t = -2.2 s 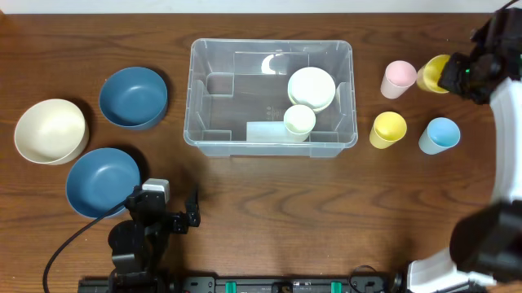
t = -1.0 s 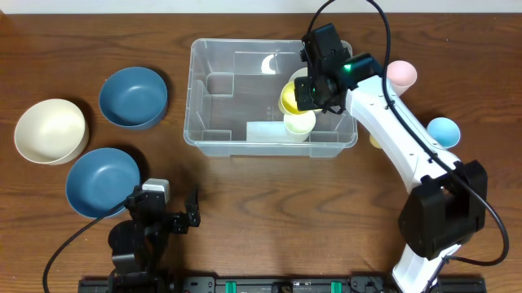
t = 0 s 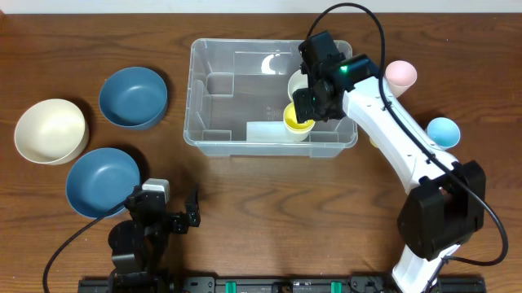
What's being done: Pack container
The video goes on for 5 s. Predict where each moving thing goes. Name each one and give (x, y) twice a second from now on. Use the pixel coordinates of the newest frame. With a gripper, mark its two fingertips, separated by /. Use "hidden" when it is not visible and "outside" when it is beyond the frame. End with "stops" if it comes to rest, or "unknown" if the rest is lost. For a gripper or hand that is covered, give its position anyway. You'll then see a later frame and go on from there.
light blue cup: (440, 136) (440, 136) (440, 136) (439, 137) (436, 139) (402, 117) (361, 90) (326, 71) (315, 86) (304, 101) (299, 110)
robot's right gripper: (299, 112)/(323, 109) (330, 75)/(357, 76) (426, 106)/(453, 117) (449, 134)/(472, 148) (445, 147)/(454, 153) (452, 150)/(452, 150) (448, 71)/(448, 71) (333, 73)/(333, 73) (319, 94)/(319, 94) (317, 100)/(317, 100) (305, 104)/(328, 103)

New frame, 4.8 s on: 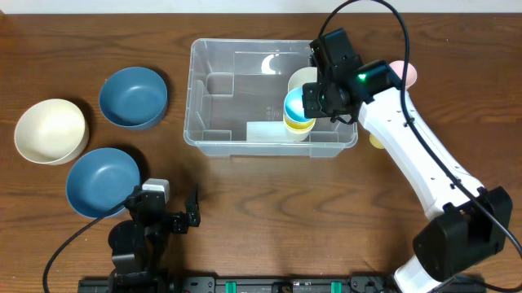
pink cup: (398, 79) (398, 79) hidden (398, 79) (398, 80) (397, 80) (396, 86) (403, 50) (339, 72) (305, 101) (301, 113)
robot's right gripper: (316, 103)/(316, 103) (302, 104)/(326, 102) (374, 67)/(401, 72) (409, 72)/(432, 80) (413, 81)/(432, 90) (413, 82)/(426, 88) (407, 93)/(407, 94) (428, 51)/(428, 51) (331, 76)/(331, 76) (321, 101)/(321, 101) (311, 110)/(328, 107)

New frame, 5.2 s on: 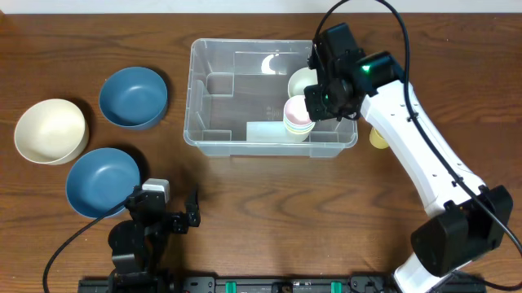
yellow cup: (387, 130) (387, 130) (387, 130) (387, 131) (386, 136) (388, 93) (328, 83) (304, 100) (305, 107) (302, 108) (299, 110)
robot's right gripper: (311, 108)/(327, 105) (376, 106)/(399, 110) (385, 133)/(406, 139) (392, 134)/(408, 140) (398, 141)/(398, 141) (418, 84)/(418, 84) (336, 82)/(336, 82) (319, 98)/(319, 98) (309, 107)/(335, 106) (320, 85)/(362, 88) (412, 67)/(453, 85)

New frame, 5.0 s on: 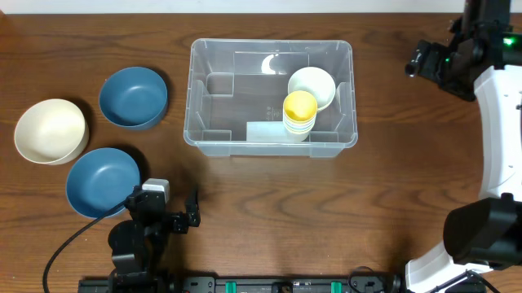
dark blue bowl: (103, 182) (103, 182) (103, 182) (103, 182) (103, 182) (103, 182) (99, 176) (103, 155) (129, 125) (155, 94) (203, 85)
large cream bowl: (51, 131) (51, 131) (51, 131) (51, 131) (51, 131) (51, 131) (47, 126) (41, 118) stops
robot's left gripper: (156, 179)/(196, 184) (163, 174)/(203, 182) (126, 162)/(173, 160) (122, 153)/(167, 152) (104, 149)/(145, 138) (117, 154)/(147, 146) (130, 161)/(131, 161) (128, 153)/(129, 153) (123, 124)/(124, 124) (206, 94)/(207, 94) (248, 99)/(249, 100)

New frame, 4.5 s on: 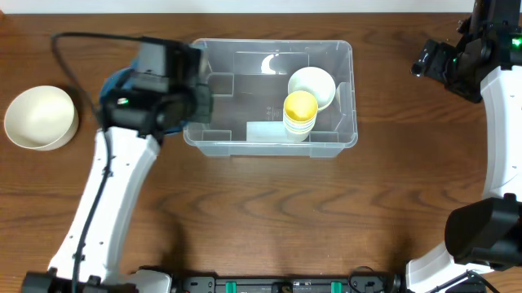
dark blue bowl: (155, 94) (203, 85) (226, 83) (232, 86) (238, 94) (242, 93) stops
robot's left gripper: (206, 94)/(207, 94) (248, 99)/(249, 100) (257, 107)/(258, 107) (261, 109)/(261, 109) (257, 110)/(265, 115) (257, 106)/(266, 113) (163, 47)/(187, 52) (135, 72)/(157, 73) (149, 89)/(169, 90) (160, 106)/(173, 107) (166, 107)/(167, 108)

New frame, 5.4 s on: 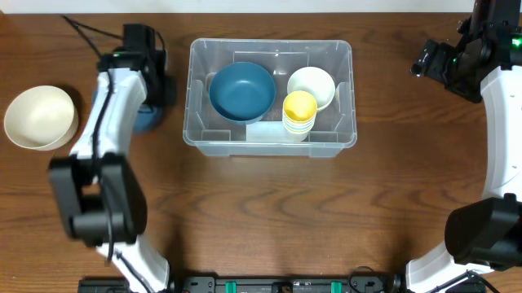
dark blue bowl: (127, 103) (99, 63) (188, 63) (228, 77) (236, 81) (242, 90) stops
robot's left gripper: (159, 93)/(160, 93) (153, 66)/(154, 66) (225, 79)/(225, 79) (255, 90)/(256, 90) (260, 95)/(261, 95) (251, 88)/(268, 99) (166, 56)/(192, 63) (67, 73)/(99, 69) (50, 89)/(82, 81) (60, 111)/(87, 103) (75, 111)/(78, 110)

